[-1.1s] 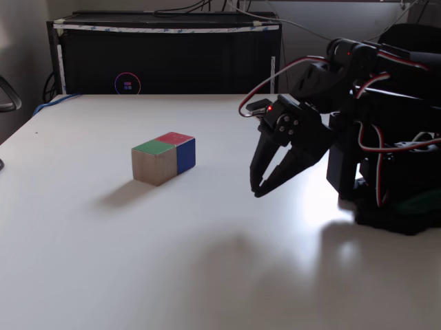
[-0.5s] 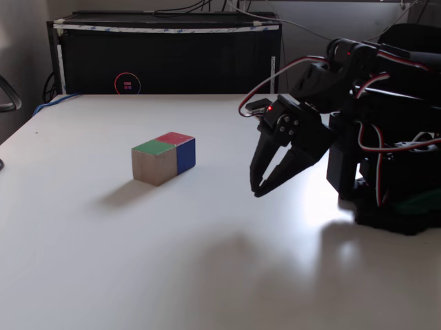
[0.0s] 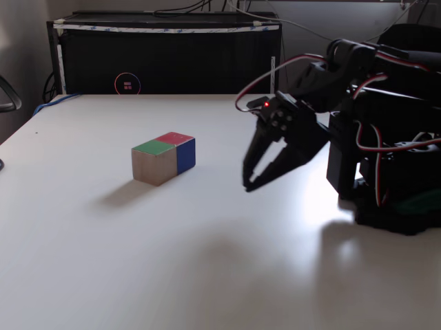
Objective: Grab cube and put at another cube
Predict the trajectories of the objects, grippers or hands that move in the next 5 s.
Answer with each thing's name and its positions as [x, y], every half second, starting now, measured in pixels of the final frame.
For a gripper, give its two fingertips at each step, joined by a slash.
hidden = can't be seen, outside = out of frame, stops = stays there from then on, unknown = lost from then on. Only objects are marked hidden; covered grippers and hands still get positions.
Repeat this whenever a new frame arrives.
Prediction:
wooden cube with green top: [154, 162] [154, 162] [154, 162] [154, 162] [154, 162] [155, 162] [155, 162] [152, 160] [153, 122] [171, 103] [183, 102]
black robot gripper: [245, 186]/[247, 190] [205, 131]/[207, 137] [155, 110]/[175, 129] [136, 110]/[169, 138] [134, 128]/[167, 155] [134, 142]/[165, 166] [134, 155]/[163, 177] [133, 151]/[159, 173] [137, 113]/[161, 136] [154, 95]/[179, 117] [167, 93]/[190, 116]

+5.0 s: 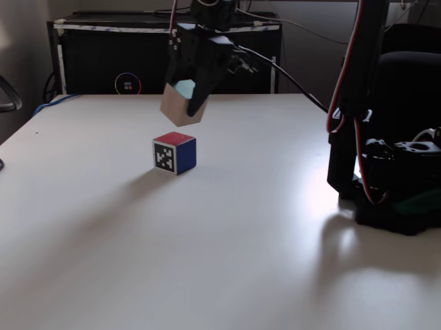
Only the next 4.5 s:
wooden cube with green top: [184, 102] [178, 120] [176, 122] [172, 122] [169, 122] stops
black robot gripper: [167, 93]/[190, 115] [161, 110]/[185, 133] [158, 111]/[182, 134] [154, 109]/[180, 132] [150, 106]/[180, 128] [177, 76]/[201, 100] [224, 25]/[235, 53] [237, 69]/[251, 95] [239, 154]/[254, 167] [252, 184]/[256, 190]

